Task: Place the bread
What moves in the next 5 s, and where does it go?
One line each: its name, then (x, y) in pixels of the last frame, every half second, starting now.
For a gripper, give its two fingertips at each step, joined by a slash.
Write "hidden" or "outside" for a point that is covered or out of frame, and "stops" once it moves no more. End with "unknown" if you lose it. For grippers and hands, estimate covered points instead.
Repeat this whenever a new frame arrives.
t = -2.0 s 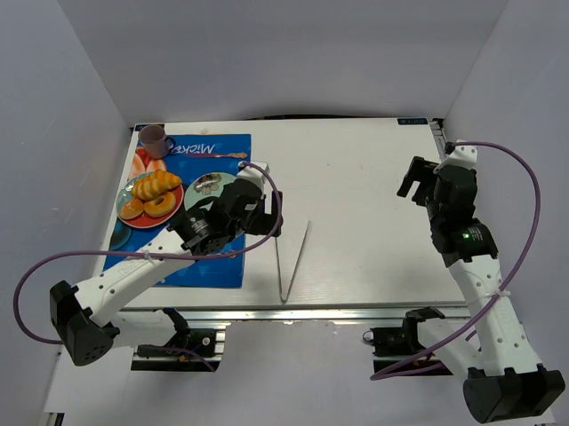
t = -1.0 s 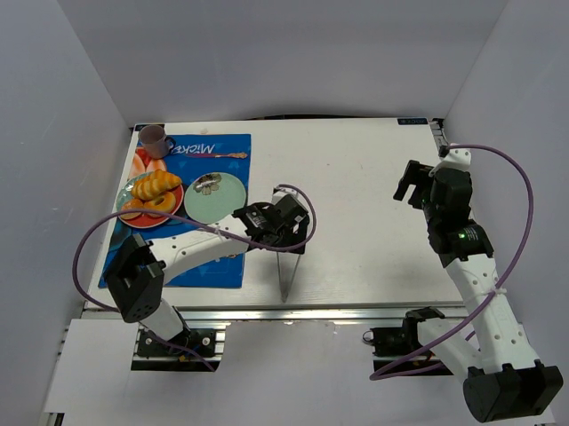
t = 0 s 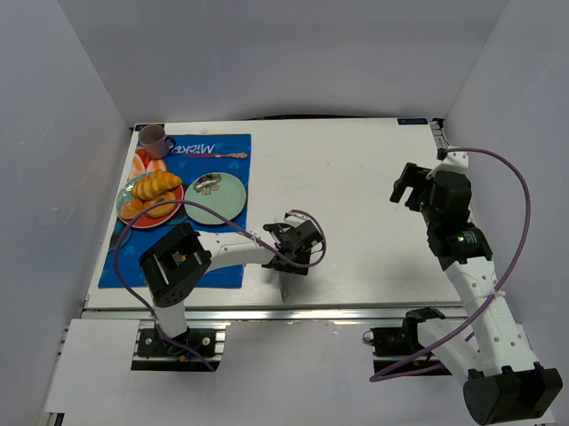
metal tongs: (288, 259) (287, 258) (285, 258) hidden (210, 172) (159, 172) (163, 178) (165, 179) (165, 182) (167, 189) (163, 190)
robot's left gripper: (275, 266)/(298, 271) (276, 267)/(297, 270) (281, 268)/(290, 269) (280, 221)/(290, 221) (196, 184)/(205, 181) (165, 190)/(173, 184) (173, 195)/(182, 186) (173, 197)/(185, 184) (176, 200)/(186, 187) (180, 205)/(184, 200) (172, 206)/(176, 202)
robot's right gripper: (397, 182)/(428, 188) (397, 181)/(428, 189) (396, 181)/(427, 189) (395, 180)/(425, 188) (386, 179)/(414, 186) (361, 179)/(386, 183) (351, 180)/(375, 183) (342, 182)/(366, 184) (339, 183)/(363, 185) stops

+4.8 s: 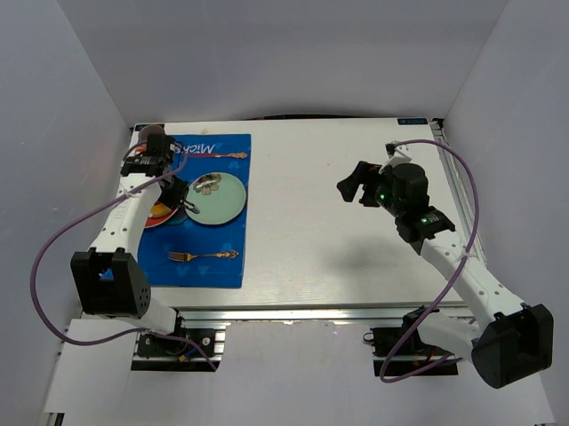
metal tongs: (167, 192) (158, 189) (178, 183) (211, 196) (223, 218) (223, 228) (223, 231) (228, 232) (240, 233) (252, 234) (268, 240)
small croissant: hidden hidden (188, 146) (212, 160) (229, 179) (226, 191) (226, 196) stops
robot's left gripper: (179, 205)/(182, 200) (161, 203)/(164, 199) (165, 195)/(169, 191) (218, 213)/(223, 213) (223, 229)/(228, 229) (223, 237)/(228, 237) (222, 243)/(227, 243) (218, 243)/(229, 243) (216, 235)/(228, 234) (250, 239)/(253, 239) (271, 245)/(273, 246)
robot's right gripper: (338, 183)/(363, 186) (337, 183)/(362, 185) (339, 177)/(363, 180) (352, 164)/(380, 167) (360, 165)/(389, 168) (362, 168)/(391, 171) (361, 170)/(390, 173) (360, 171)/(389, 175) (360, 172)/(388, 175) (361, 169)/(389, 174) (363, 167)/(391, 173)

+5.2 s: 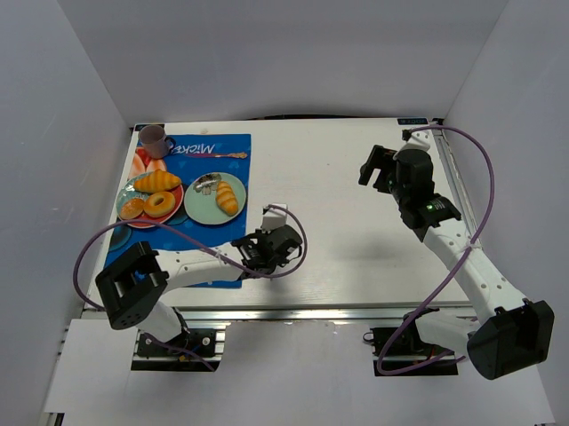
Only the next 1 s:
robot's left gripper: (276, 248)/(280, 249) (264, 257)/(285, 258) (256, 218)/(287, 217)

